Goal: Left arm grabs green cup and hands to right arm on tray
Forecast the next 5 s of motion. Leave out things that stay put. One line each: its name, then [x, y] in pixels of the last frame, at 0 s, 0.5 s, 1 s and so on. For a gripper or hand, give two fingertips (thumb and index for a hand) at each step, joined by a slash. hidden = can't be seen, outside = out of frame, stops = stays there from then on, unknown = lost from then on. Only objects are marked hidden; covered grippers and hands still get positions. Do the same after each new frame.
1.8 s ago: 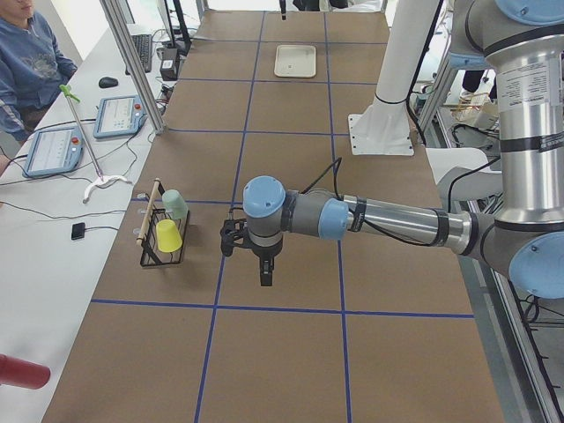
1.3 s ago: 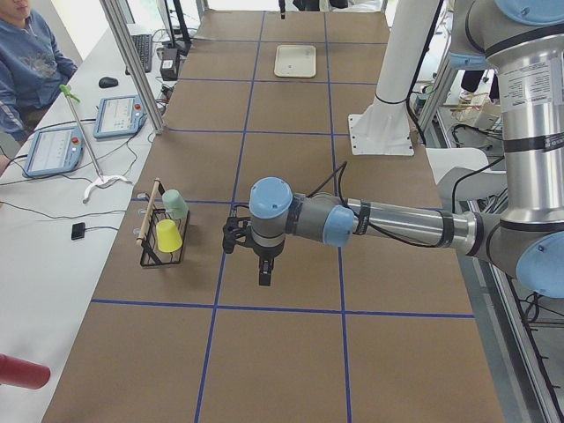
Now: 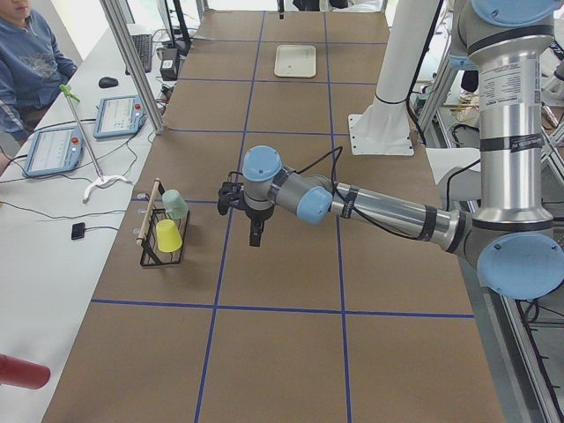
person's hand: outside [34, 97]/[40, 104] [81, 80]/[89, 81] [107, 77]/[118, 81] stops
robot's left gripper: [256, 244]/[261, 218] [231, 206]/[238, 184] [201, 190]/[209, 171] [191, 188]/[199, 169] [189, 190]/[196, 172] [183, 201]/[191, 182] [182, 209]/[190, 190] [177, 207]/[184, 189] [173, 208]/[181, 189] [169, 207]/[177, 190] [169, 204]/[174, 191]

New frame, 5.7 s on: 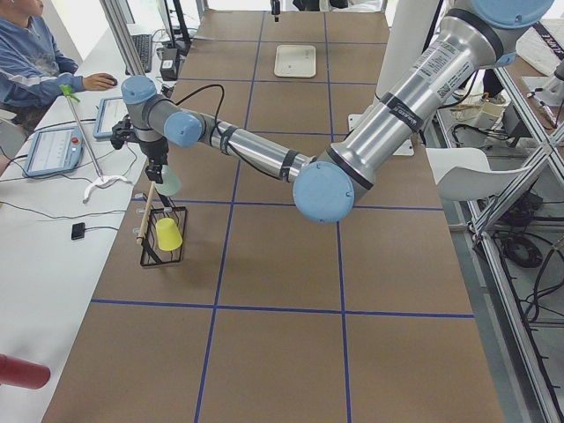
pale green cup: [167, 181] hidden hidden hidden hidden hidden [281, 25] [285, 24] [288, 24] stops
robot's left gripper: [160, 183]/[165, 168] [189, 154]/[192, 139] [239, 105]/[237, 90] [264, 70]/[259, 54] [276, 44]/[268, 28] [286, 41]/[277, 26] [286, 41]/[277, 27] [290, 40]/[281, 27] [295, 39]/[285, 26] stops
robot's right gripper: [277, 21]/[274, 15] [275, 22]/[272, 16] [266, 36]/[265, 31] [260, 39]/[264, 41] [271, 35]/[274, 44] [280, 24]/[285, 40] [288, 22]/[294, 42] [290, 21]/[295, 42] [289, 21]/[295, 42] [291, 22]/[296, 42] [294, 24]/[298, 39]

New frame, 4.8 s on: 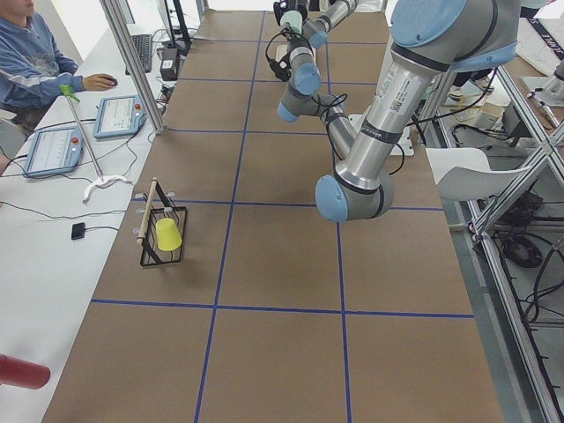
pale green cup: [292, 23] [292, 23] [291, 27] [290, 32] [289, 37] [283, 39] [286, 41] [295, 44] [298, 50] stops
robot's left gripper: [297, 38]/[287, 25] [297, 39]/[287, 26] [299, 43]/[285, 25] [296, 43]/[282, 24] [277, 56]/[264, 34] [258, 82]/[248, 57] [250, 108]/[243, 85] [250, 122]/[244, 100] stops
robot's right gripper: [293, 24]/[297, 40] [296, 28]/[297, 34] [296, 30]/[296, 31] [296, 29]/[296, 30] [293, 42]/[293, 43] [283, 43]/[283, 43] [288, 37]/[288, 38] [296, 40]/[296, 40] [301, 47]/[301, 47] stops

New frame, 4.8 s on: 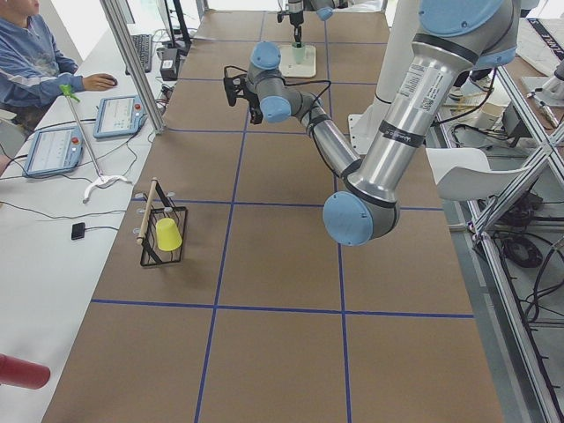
robot's left gripper: [252, 121]/[246, 99] [252, 120]/[246, 98] [250, 121]/[245, 98] [244, 154]/[246, 133] [247, 218]/[258, 197] [261, 259]/[274, 234] [281, 274]/[289, 244] [288, 281]/[296, 251] [287, 284]/[294, 254] [285, 286]/[293, 256] [283, 287]/[291, 257]
robot's right gripper: [300, 48]/[300, 48] [298, 48]/[299, 47] [293, 38]/[295, 33] [285, 20]/[288, 17] [282, 13]/[285, 9] [284, 6]/[285, 1] [287, 2]/outside [285, 3]/outside [286, 8]/[285, 1] [286, 14]/[285, 6] [285, 15]/[284, 7]

